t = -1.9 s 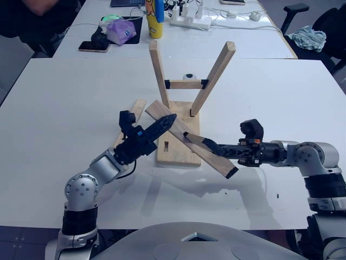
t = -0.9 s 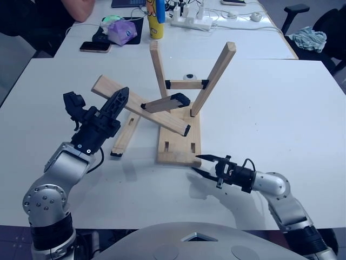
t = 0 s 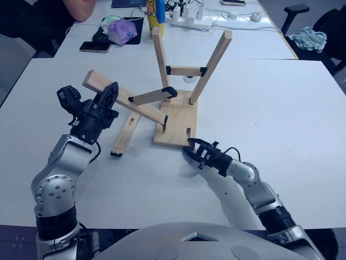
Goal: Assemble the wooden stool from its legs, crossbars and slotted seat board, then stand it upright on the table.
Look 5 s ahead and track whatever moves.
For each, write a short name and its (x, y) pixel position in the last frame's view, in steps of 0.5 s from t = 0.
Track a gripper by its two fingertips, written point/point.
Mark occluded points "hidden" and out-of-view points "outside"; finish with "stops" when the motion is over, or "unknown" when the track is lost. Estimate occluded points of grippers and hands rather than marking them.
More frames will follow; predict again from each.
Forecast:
wooden stool seat with two legs: (183, 95) (182, 94) (182, 93) (182, 93) (183, 94) (190, 97) (194, 99) (192, 98) (192, 96) stops
wooden leg with crossbar: (134, 98) (137, 103) (140, 103) (144, 102) (149, 103) (163, 105) (171, 108) (168, 105) (166, 102) (164, 100) (163, 100)
left gripper: (116, 82)/(115, 88) (120, 88)/(116, 92) (126, 87)/(120, 91) (132, 84)/(124, 88) (136, 86)/(128, 90) (156, 89)/(147, 90) (168, 94)/(159, 95) (166, 84)/(157, 85) (153, 14)/(148, 14) (171, 43)/(169, 43) (156, 27)/(153, 27)
right gripper: (188, 139)/(183, 148) (186, 137)/(181, 146) (186, 136)/(181, 145) (186, 136)/(181, 145) (186, 136)/(181, 145) (183, 138)/(178, 146) (179, 138)/(174, 146) (177, 136)/(171, 145) (176, 133)/(171, 142) stops

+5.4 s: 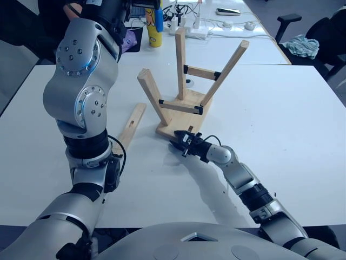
slotted wooden leg: (130, 130) (130, 130) (130, 129) (130, 129) (130, 129) (117, 108) (106, 68) (130, 57) (155, 73) (175, 88) (173, 92)
left gripper: (135, 0)/(131, 0) (169, 29)/(165, 29) (95, 66)/(91, 66) (114, 100)/(106, 99) (134, 135)/(122, 133) (122, 119)/(108, 117) (113, 88)/(93, 83) (133, 85)/(111, 72) (152, 101)/(133, 87) (167, 114)/(150, 98) (169, 111)/(147, 93)
right gripper: (174, 131)/(170, 141) (174, 131)/(169, 141) (175, 131)/(170, 140) (175, 131)/(171, 140) (175, 131)/(171, 140) (177, 134)/(169, 148) (182, 111)/(177, 124) (188, 68)/(189, 76) (185, 63)/(187, 72) (182, 60)/(184, 69) (180, 67)/(183, 74)

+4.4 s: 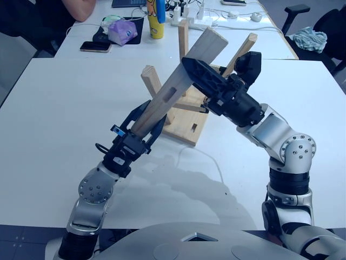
wooden stool seat with two legs: (194, 91) (194, 91) (194, 91) (194, 91) (194, 91) (194, 91) (194, 91) (191, 90) (185, 89) (179, 87) (177, 87)
wooden leg with crossbar: (167, 97) (167, 97) (167, 97) (167, 97) (167, 97) (167, 97) (167, 97) (168, 98) (172, 100) (176, 101) (176, 102)
slotted wooden leg: (176, 87) (173, 91) (183, 119) (207, 143) (231, 126) (238, 111) (239, 103) (241, 90) (236, 85) (230, 80) (227, 87)
left gripper: (167, 114)/(151, 100) (169, 112)/(147, 94) (162, 110)/(137, 91) (162, 128)/(143, 112) (165, 132)/(155, 124) (151, 129)/(146, 127) (139, 126)/(136, 124) (151, 118)/(149, 117) (155, 122)/(153, 121) (159, 126)/(157, 125) (169, 129)/(167, 128)
right gripper: (182, 58)/(184, 68) (181, 65)/(183, 73) (187, 99)/(188, 104) (208, 125)/(209, 129) (235, 109)/(236, 113) (243, 94)/(244, 99) (243, 88)/(244, 93) (244, 76)/(246, 81) (238, 72)/(240, 78) (232, 68)/(234, 74) (230, 81)/(232, 86)

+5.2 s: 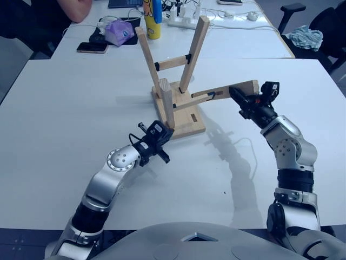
wooden leg with crossbar: (176, 102) (178, 102) (176, 102) (173, 103) (170, 103) (172, 103) (175, 101) (178, 100) (181, 99) (183, 98) (183, 96)
slotted wooden leg: (226, 92) (229, 87) (239, 87) (235, 88) (230, 89) (229, 89) (228, 88) (228, 87) (230, 87) (232, 88) (229, 86)
left gripper: (174, 130)/(171, 128) (166, 134)/(163, 132) (157, 128)/(154, 127) (155, 128)/(152, 127) (152, 127)/(150, 126) (154, 126)/(152, 125) (157, 124)/(154, 123) (159, 121)/(156, 120) (161, 117)/(158, 116) (163, 114)/(160, 112) (163, 113)/(160, 112)
right gripper: (229, 87)/(232, 93) (232, 82)/(235, 87) (243, 79)/(245, 84) (239, 78)/(241, 83) (234, 78)/(237, 82) (232, 78)/(234, 82) stops

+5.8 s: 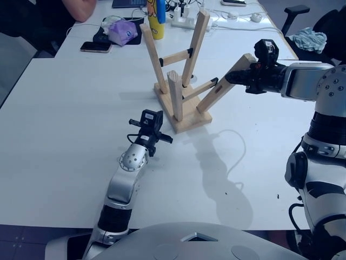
wooden stool seat with two legs: (179, 81) (180, 81) (181, 81) (180, 81) (178, 81) (177, 81) (174, 80) (174, 75) (167, 77) (170, 78) (172, 81)
wooden leg with crossbar: (183, 94) (185, 93) (187, 93) (186, 93) (184, 94) (183, 94) (181, 91) (181, 86) (179, 88) (181, 94) (183, 97)
slotted wooden leg: (226, 83) (228, 83) (229, 82) (229, 84) (227, 84) (226, 84) (221, 81) (220, 78) (213, 77) (218, 80) (221, 84)
left gripper: (162, 112)/(159, 111) (157, 99)/(155, 98) (152, 85)/(150, 84) (178, 56)/(176, 56) (181, 54)/(178, 54) (186, 62)/(183, 61) (182, 63)/(180, 62) (182, 72)/(179, 71) (193, 77)/(190, 76) (193, 113)/(191, 111) (193, 101)/(191, 99)
right gripper: (225, 76)/(228, 81) (227, 76)/(230, 80) (229, 75)/(231, 79) (228, 77)/(230, 81) (227, 79)/(229, 82) (226, 79)/(229, 82) (221, 74)/(224, 77) (220, 69)/(223, 73) (212, 70)/(215, 74) (216, 76)/(219, 80) (218, 80)/(221, 84)

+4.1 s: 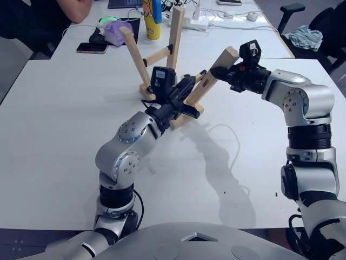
wooden stool seat with two legs: (165, 78) (171, 79) (172, 81) (173, 84) (174, 86) (172, 86) (169, 88) (166, 89) (164, 89) (154, 88) (136, 86)
wooden leg with crossbar: (178, 89) (182, 95) (184, 97) (185, 99) (186, 100) (185, 100) (182, 101) (181, 100) (181, 100) (173, 99) (155, 98)
slotted wooden leg: (211, 77) (220, 81) (221, 84) (222, 87) (222, 88) (222, 88) (220, 87) (217, 84) (215, 82) (206, 81) (189, 79)
left gripper: (195, 77)/(192, 76) (193, 121)/(191, 120) (193, 96)/(191, 94) (193, 71)/(191, 69) (194, 70)/(192, 68) (191, 76)/(189, 74) (188, 78)/(186, 77) (188, 80)/(186, 78) (189, 79)/(187, 78) (190, 86)/(188, 84) (188, 103)/(186, 101)
right gripper: (210, 70)/(214, 75) (217, 77)/(220, 81) (218, 80)/(221, 85) (219, 84)/(222, 88) (219, 85)/(222, 89) (219, 84)/(222, 88) (218, 80)/(221, 84) (215, 77)/(218, 80) (213, 74)/(216, 78) (204, 72)/(207, 76) (185, 72)/(189, 76)

